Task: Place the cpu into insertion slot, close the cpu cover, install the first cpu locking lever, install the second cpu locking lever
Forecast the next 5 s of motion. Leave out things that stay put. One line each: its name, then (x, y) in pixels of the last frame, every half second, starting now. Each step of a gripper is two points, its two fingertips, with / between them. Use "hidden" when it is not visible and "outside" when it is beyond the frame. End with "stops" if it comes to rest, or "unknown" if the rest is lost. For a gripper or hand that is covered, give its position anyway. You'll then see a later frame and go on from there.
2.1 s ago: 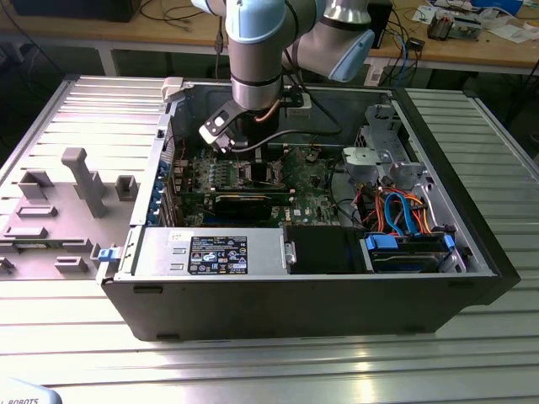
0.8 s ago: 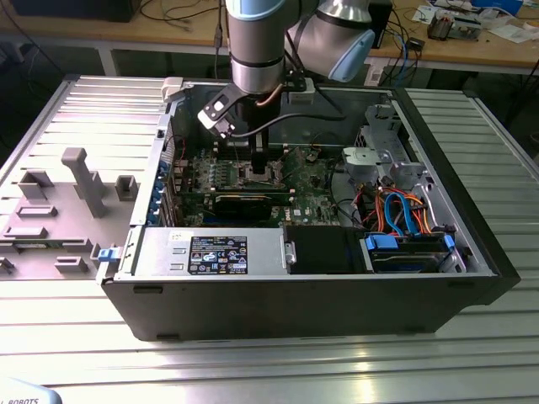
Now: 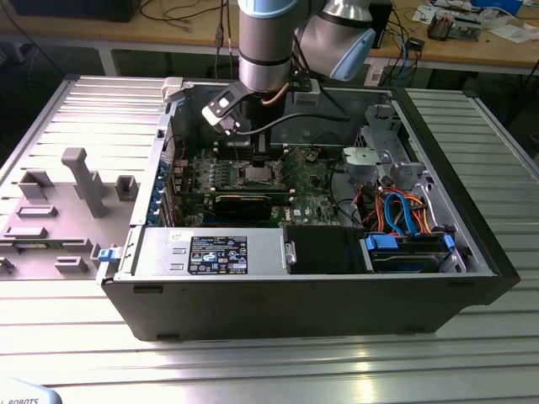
gripper: (258, 166)/(258, 165) (258, 166)/(258, 165) (258, 166)/(258, 165) (258, 166)/(258, 165) (258, 166)/(258, 165) (258, 165)/(258, 165) (259, 157)/(259, 157) (259, 151)/(259, 150) (260, 146)/(260, 146) stops

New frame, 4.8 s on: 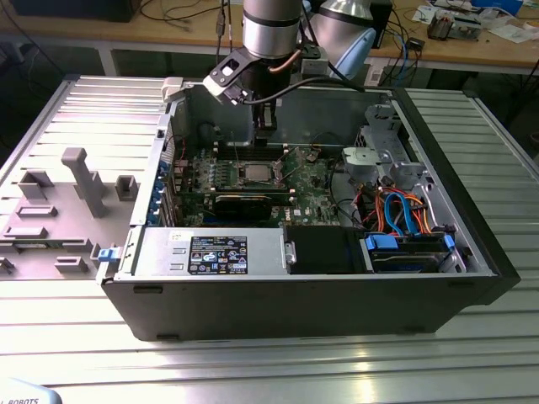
gripper: (260, 146)/(260, 145) (260, 146)/(260, 145) (260, 146)/(260, 145) (261, 146)/(261, 145) (262, 146)/(262, 146) (263, 146)/(262, 146) (263, 146)/(263, 146) (263, 146)/(263, 146) (265, 146)/(265, 146) (270, 147)/(270, 146) (275, 147)/(275, 147)

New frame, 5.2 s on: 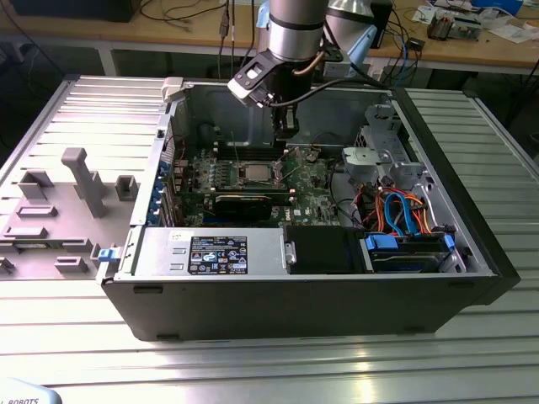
gripper: (277, 147)/(277, 147) (278, 148)/(278, 147) (279, 148)/(279, 147) (280, 148)/(280, 147) (283, 148)/(283, 148) (283, 148)/(283, 148) (284, 148)/(284, 148) (285, 148)/(285, 148) (291, 149)/(291, 148) (296, 149)/(296, 149) (296, 149)/(296, 149)

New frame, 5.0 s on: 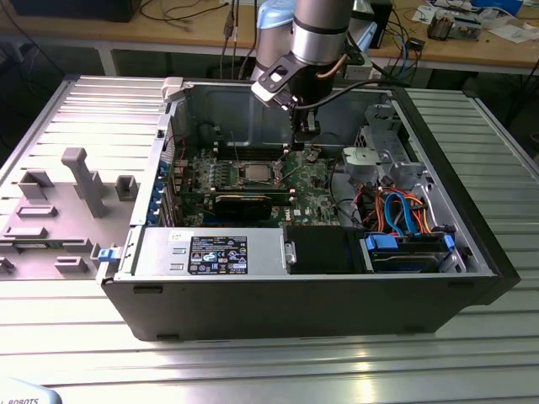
gripper: (296, 149)/(296, 149) (296, 149)/(296, 149) (298, 149)/(298, 149) (300, 149)/(300, 149) (301, 149)/(301, 149) (303, 150)/(303, 149) (306, 150)/(306, 150) (310, 151)/(310, 151) stops

